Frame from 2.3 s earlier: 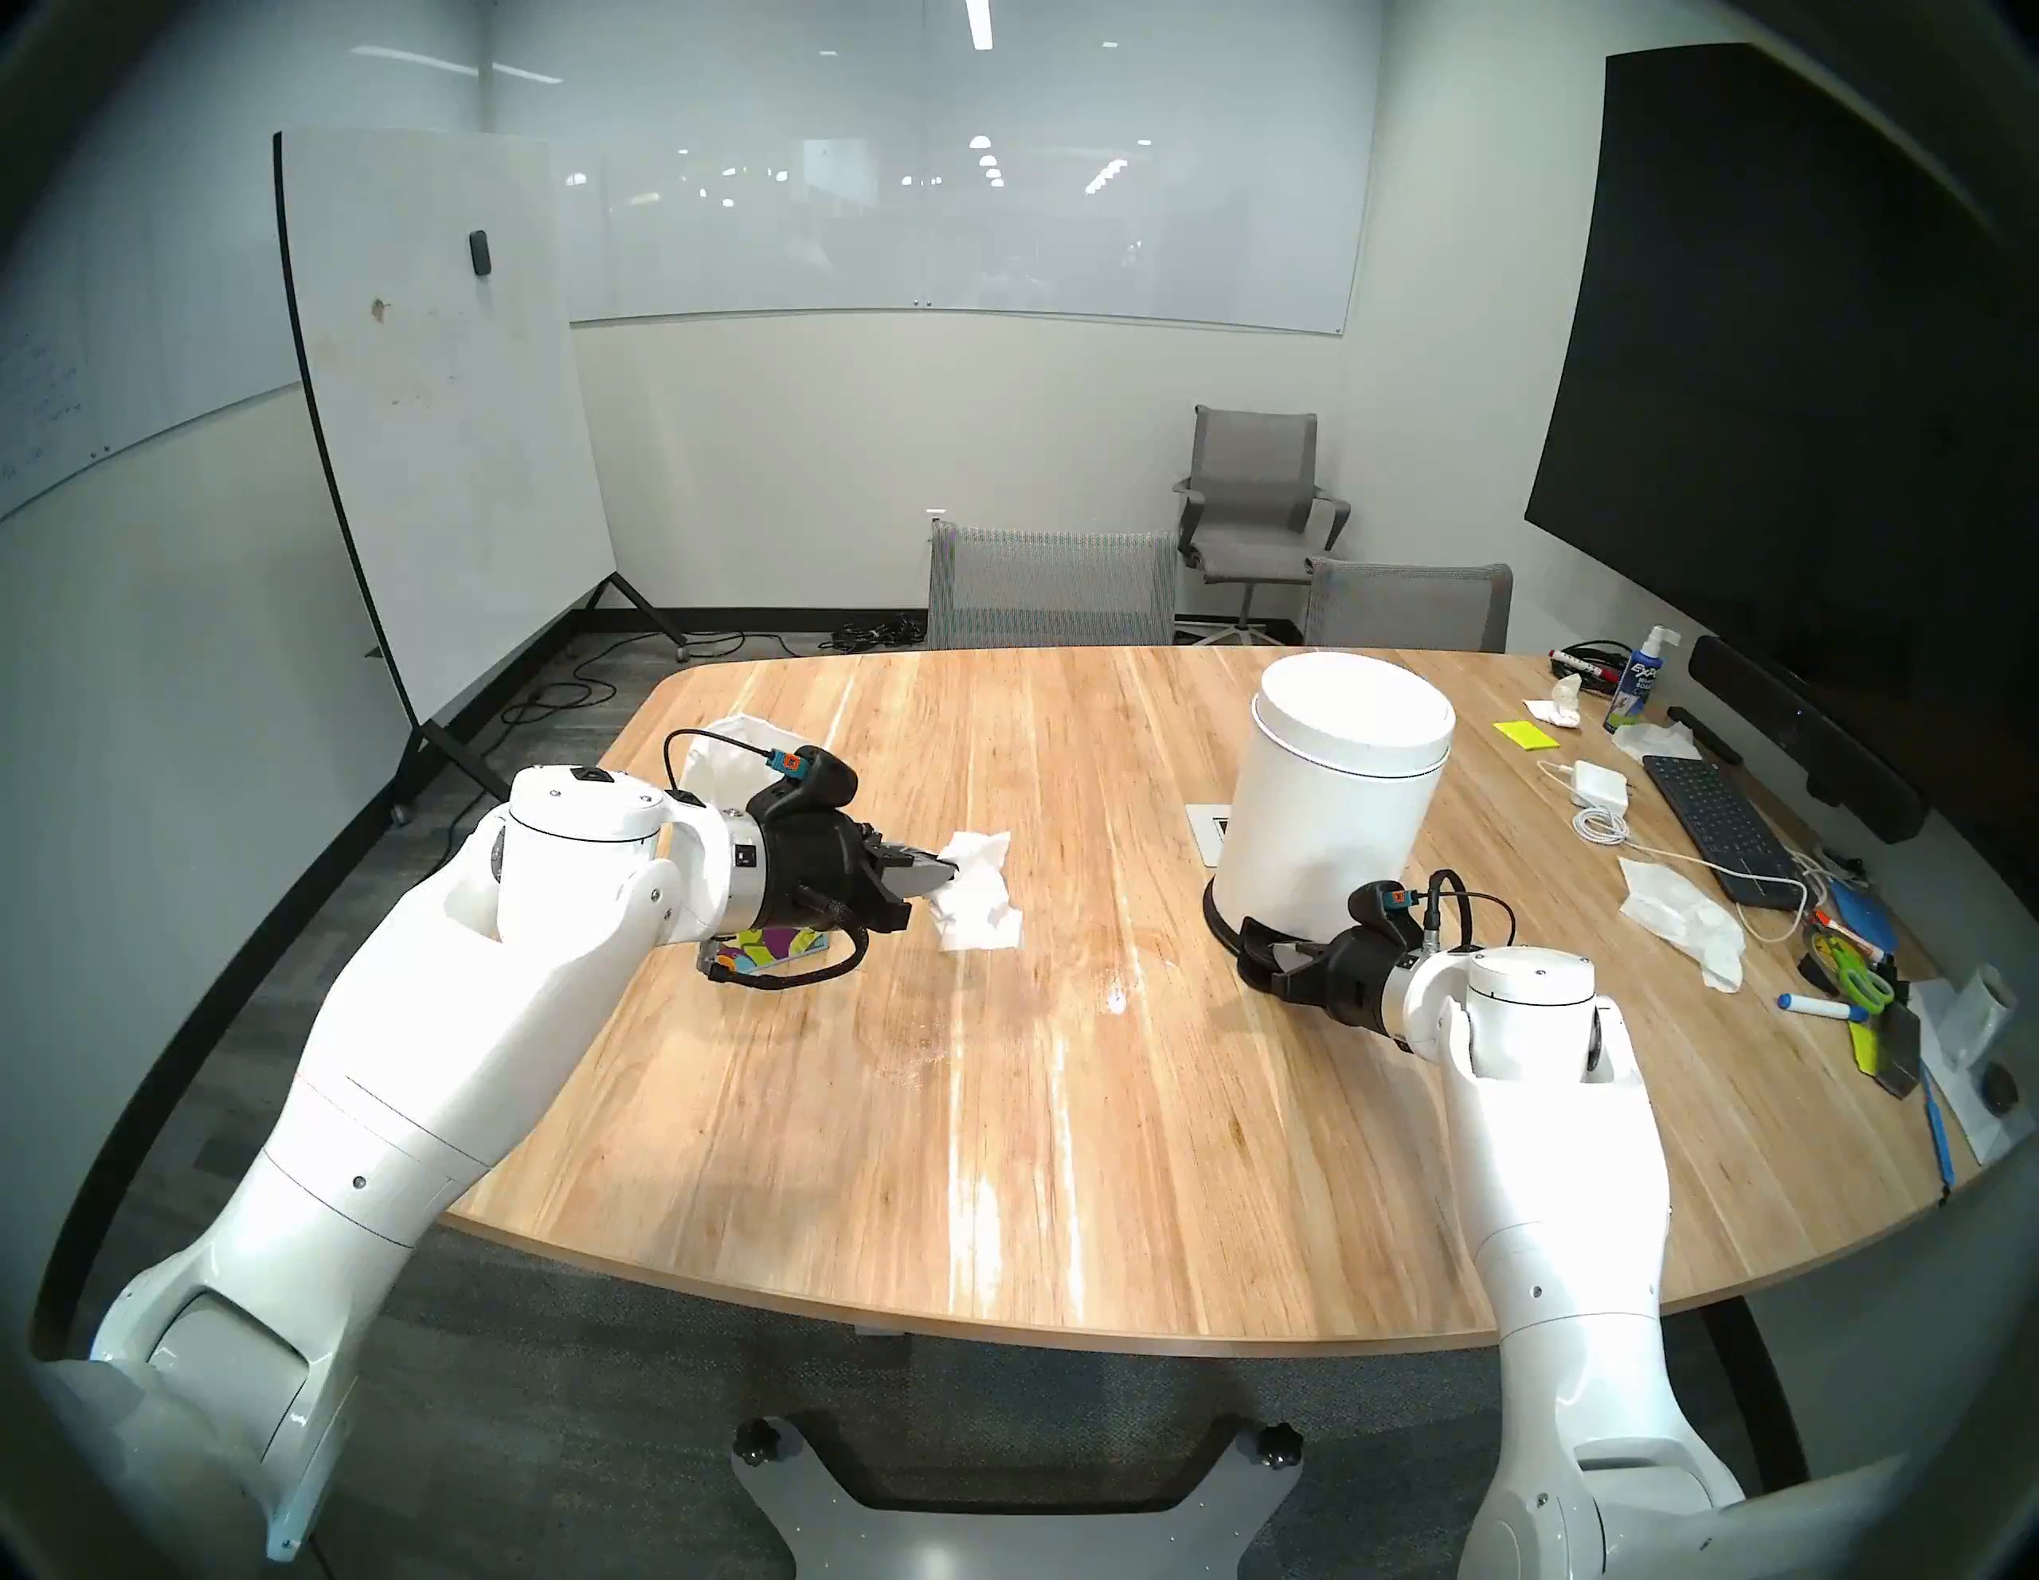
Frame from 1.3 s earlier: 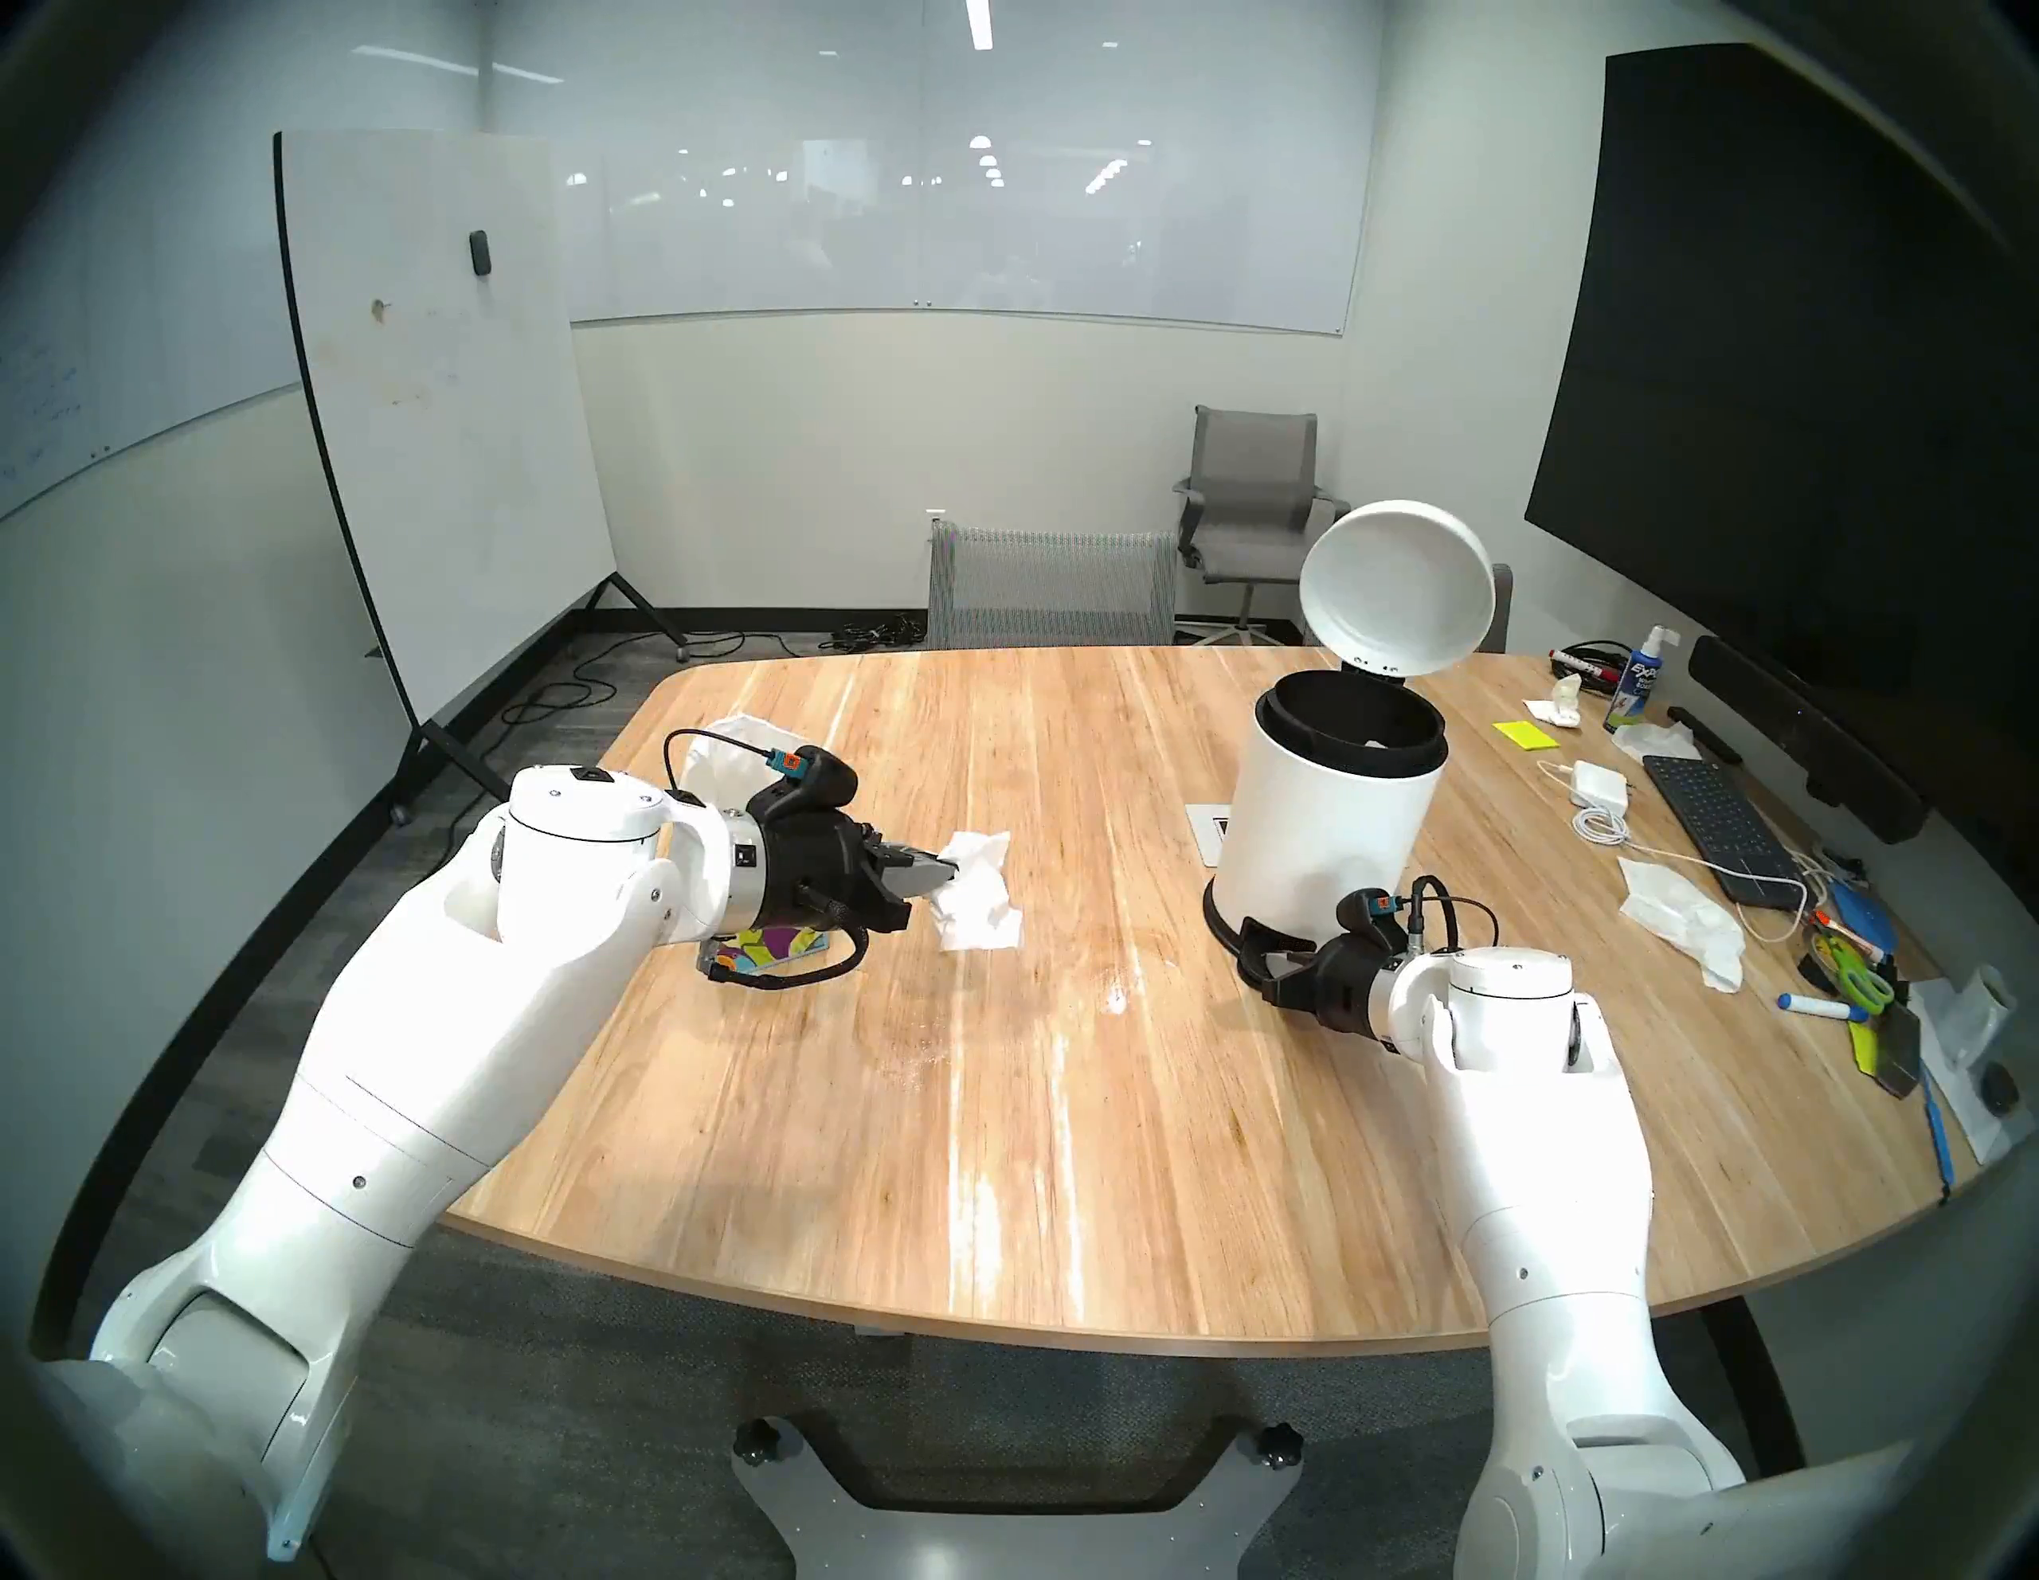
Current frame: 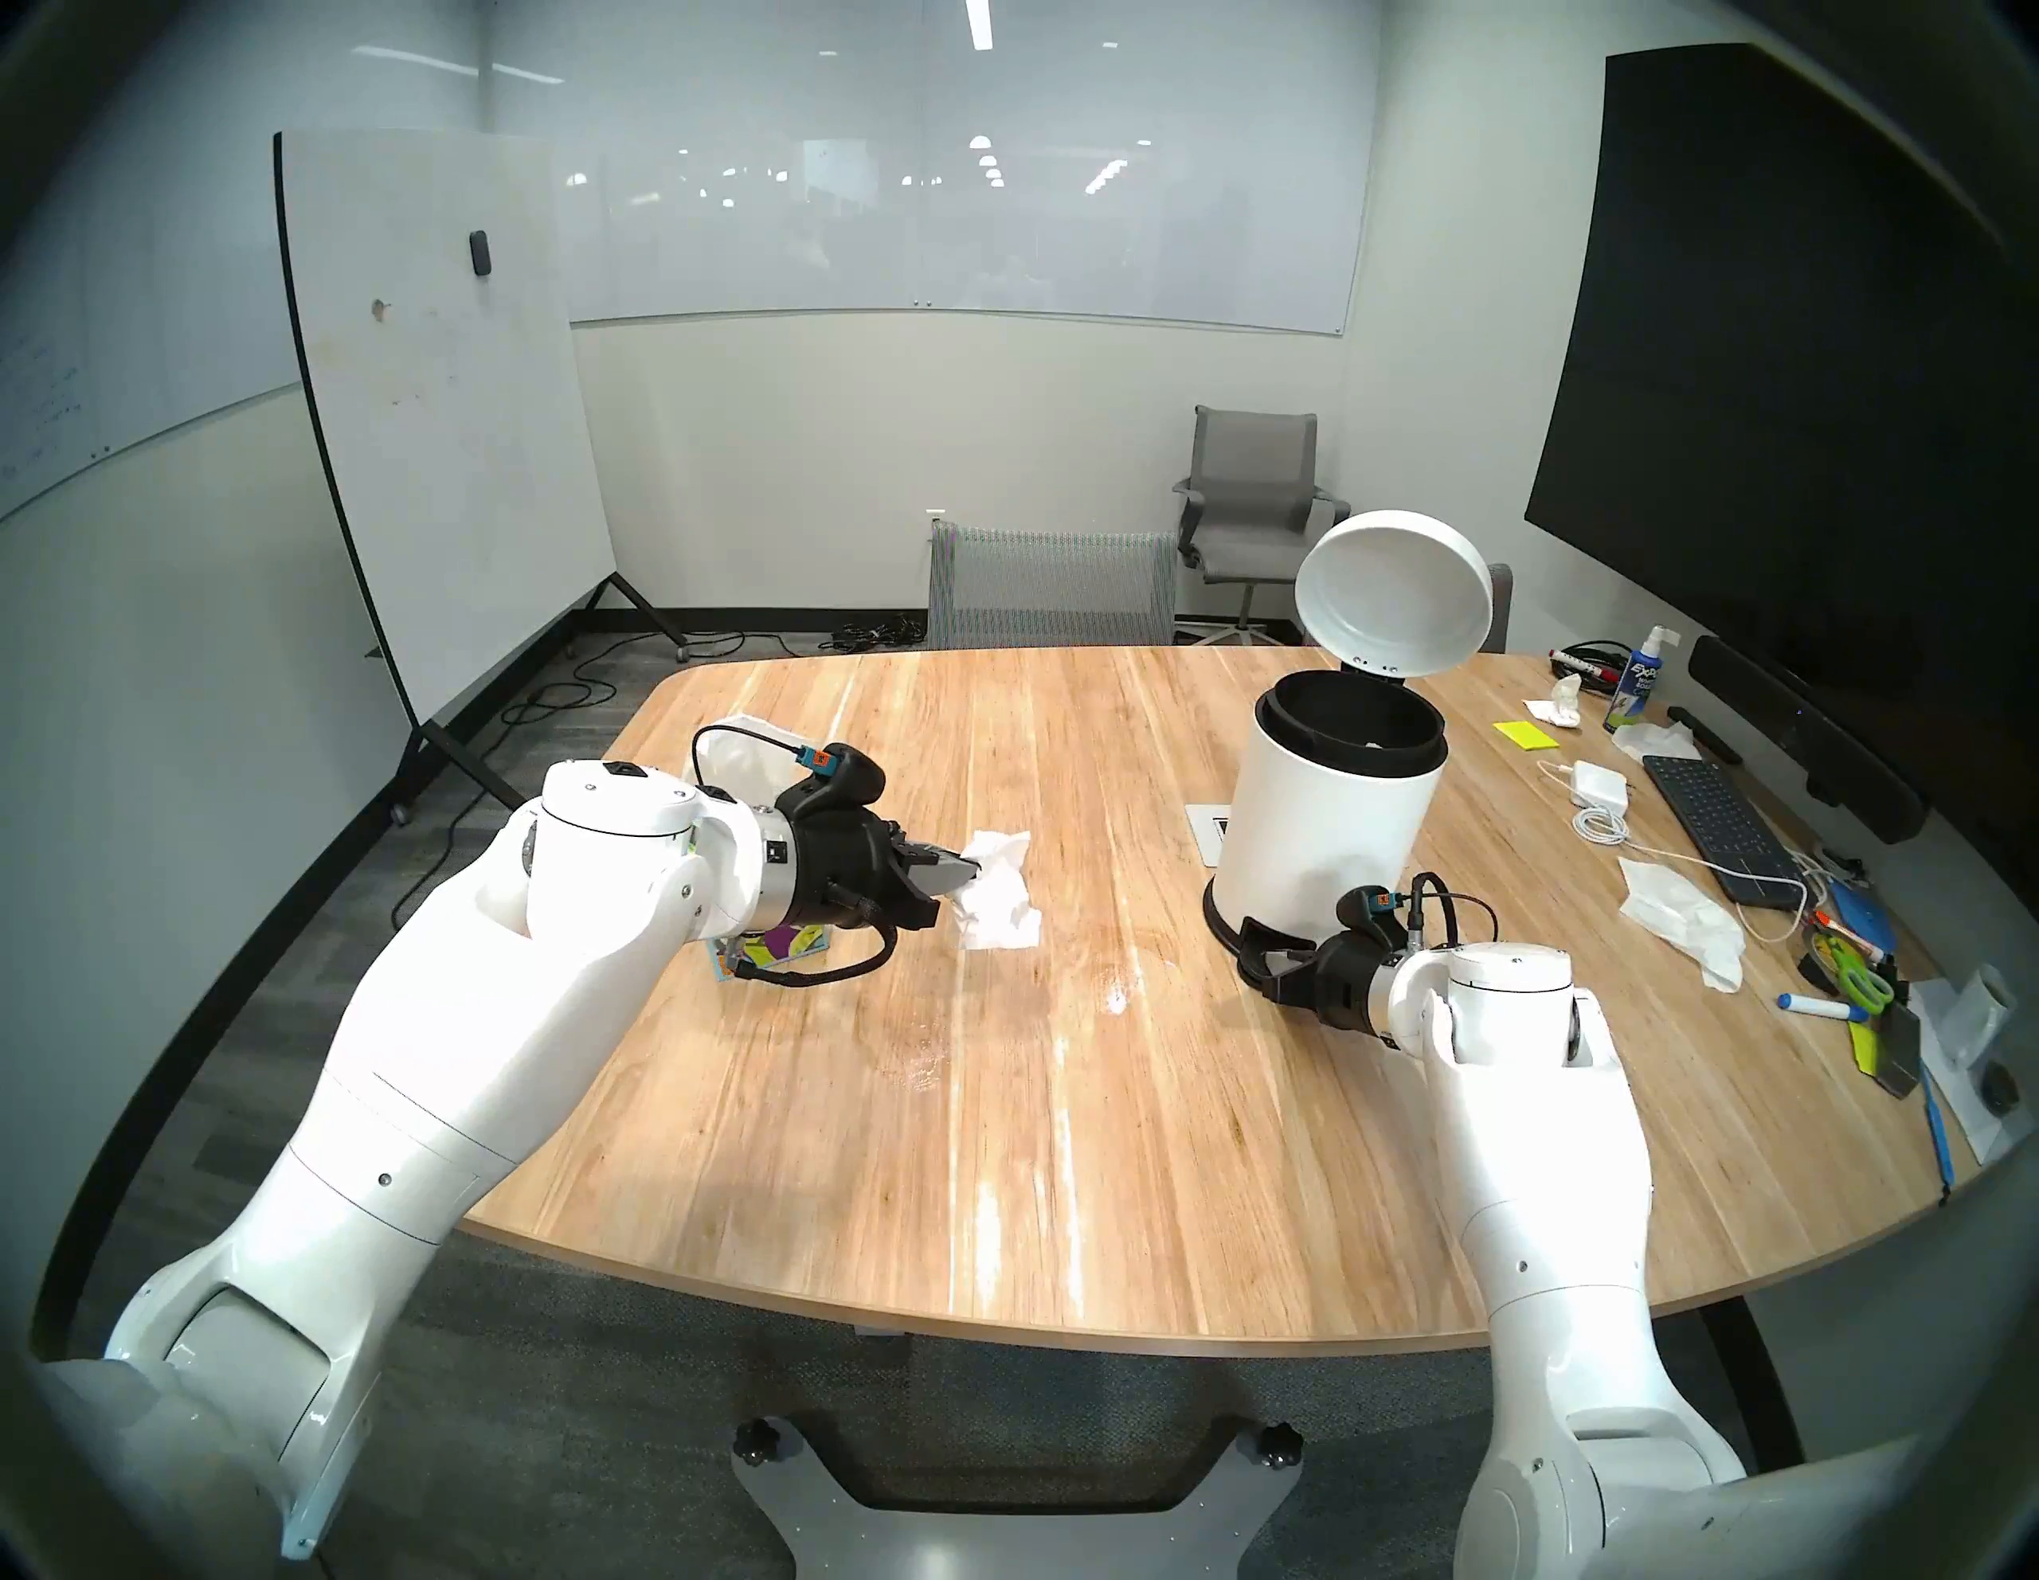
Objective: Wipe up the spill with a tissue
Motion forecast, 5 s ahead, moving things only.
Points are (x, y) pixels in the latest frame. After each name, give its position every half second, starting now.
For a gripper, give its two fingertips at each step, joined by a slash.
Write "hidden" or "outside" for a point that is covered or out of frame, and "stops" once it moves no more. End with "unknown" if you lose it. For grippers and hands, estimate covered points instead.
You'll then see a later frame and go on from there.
white tissue: (994, 892) (1045, 879) (1102, 857) (1150, 835) (1236, 771) (1284, 733) (1329, 705) (1374, 683) (1383, 685) (1374, 694) (1365, 712)
robot's left gripper: (976, 863)/(978, 864) (1031, 850)/(1033, 851) (1092, 826)/(1094, 827) (1143, 804)/(1145, 805) (1228, 737)/(1231, 738) (1278, 697)/(1281, 698) (1323, 657)/(1326, 658) (1381, 613)/(1384, 613) (1384, 621)/(1388, 622) (1370, 628)/(1373, 629) (1384, 622)/(1410, 630)

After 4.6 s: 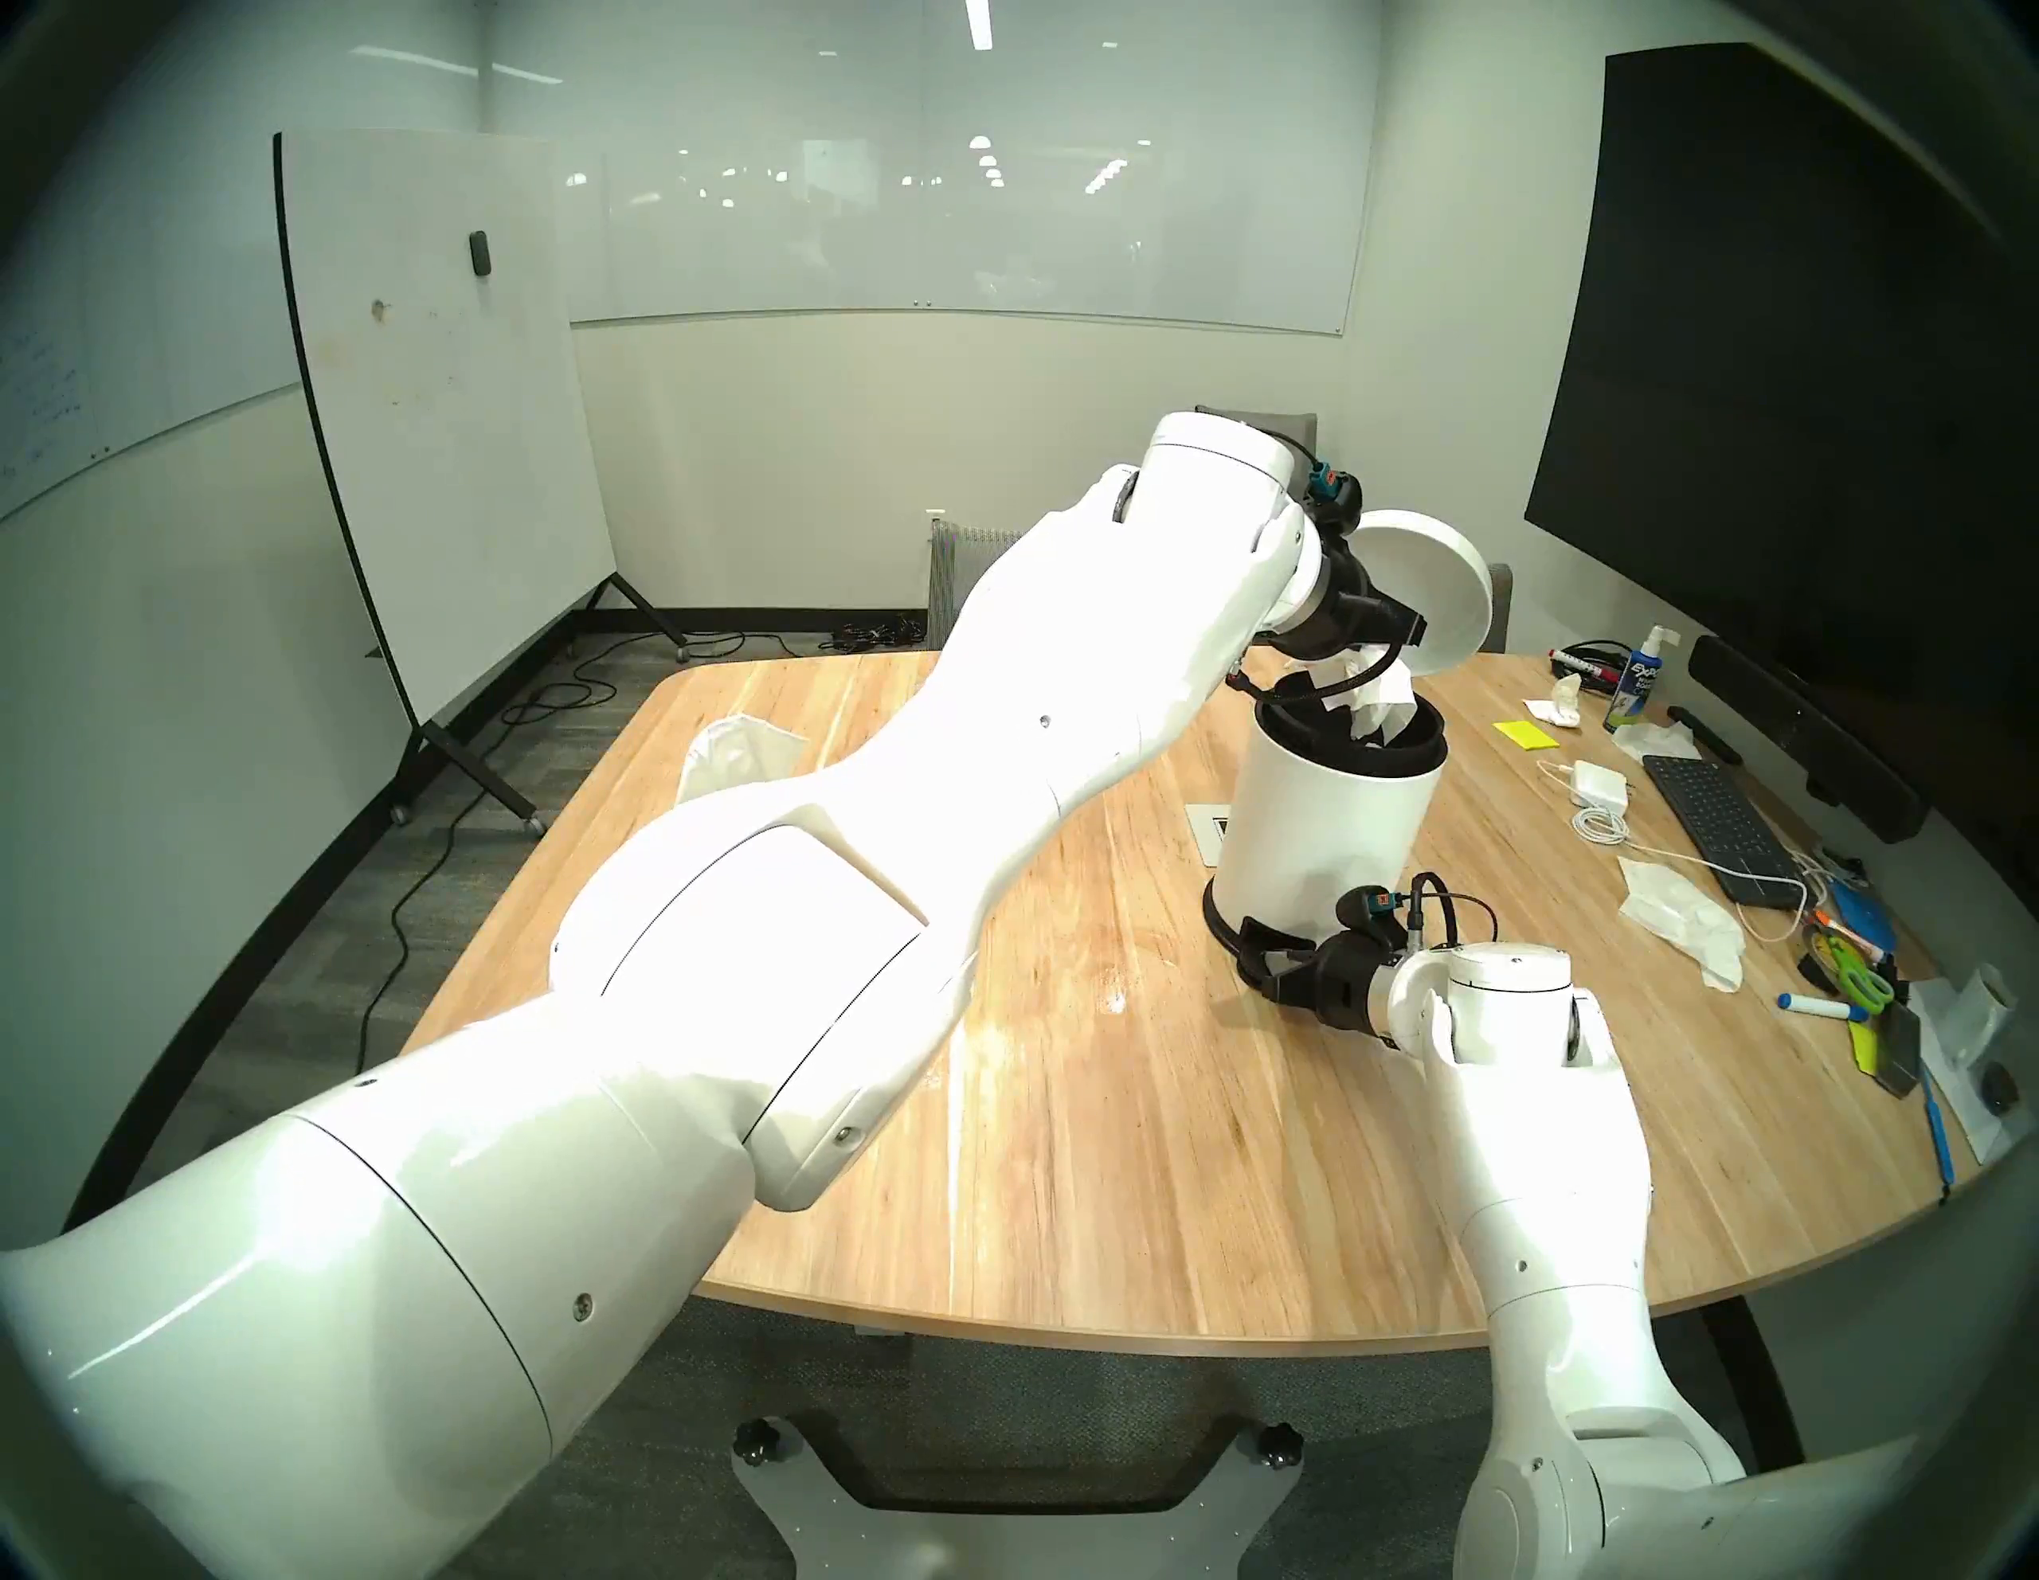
robot's left gripper: (1375, 629)/(1378, 629) (1379, 620)/(1419, 632) (1370, 606)/(1430, 622) (1359, 616)/(1413, 630) (1297, 626)/(1353, 642) (1199, 653)/(1252, 667) (1151, 675)/(1206, 692) (1105, 707)/(1165, 729) (1057, 716)/(1129, 747) (1004, 774)/(1072, 810) (972, 808)/(1037, 844)

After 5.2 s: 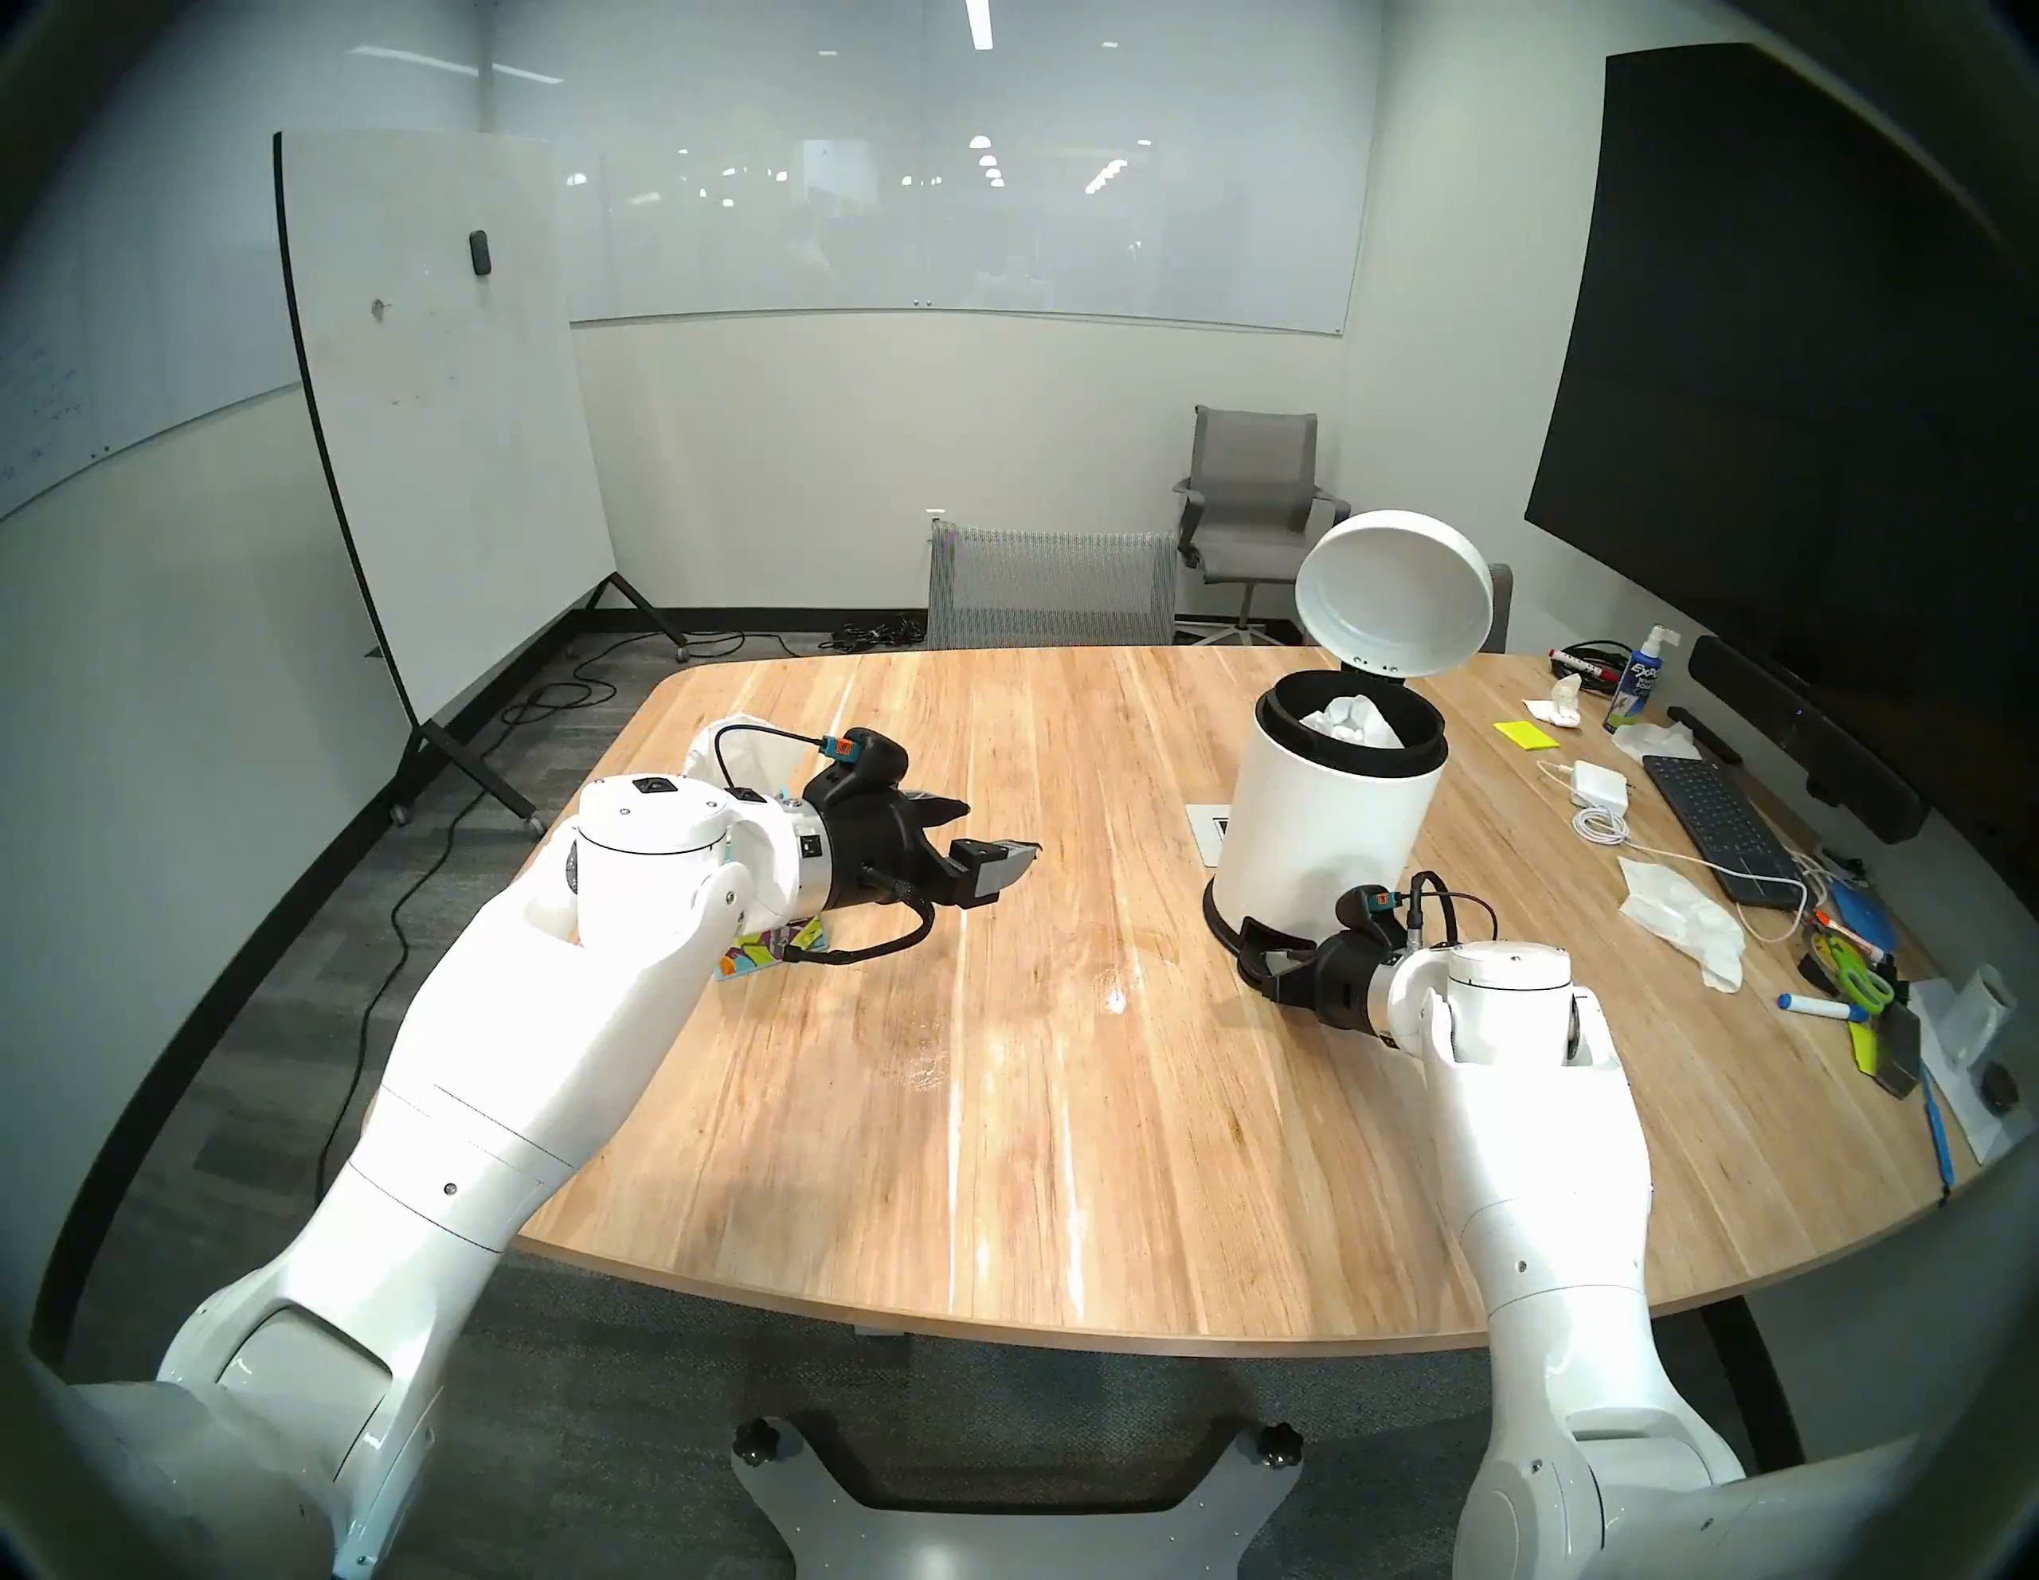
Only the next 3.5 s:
white pedal bin lid: (1392, 592) (1389, 605) (1380, 624) (1376, 637) (1373, 650) (1367, 669) (1357, 694) (1354, 707)
robot's right gripper: (1267, 961)/(1265, 961) (1269, 982)/(1266, 983) (1272, 969)/(1270, 969) (1292, 962)/(1289, 962) (1331, 1003)/(1328, 1004) (1404, 1030)/(1401, 1030) (1388, 1051)/(1385, 1052) (1384, 937)/(1381, 938)

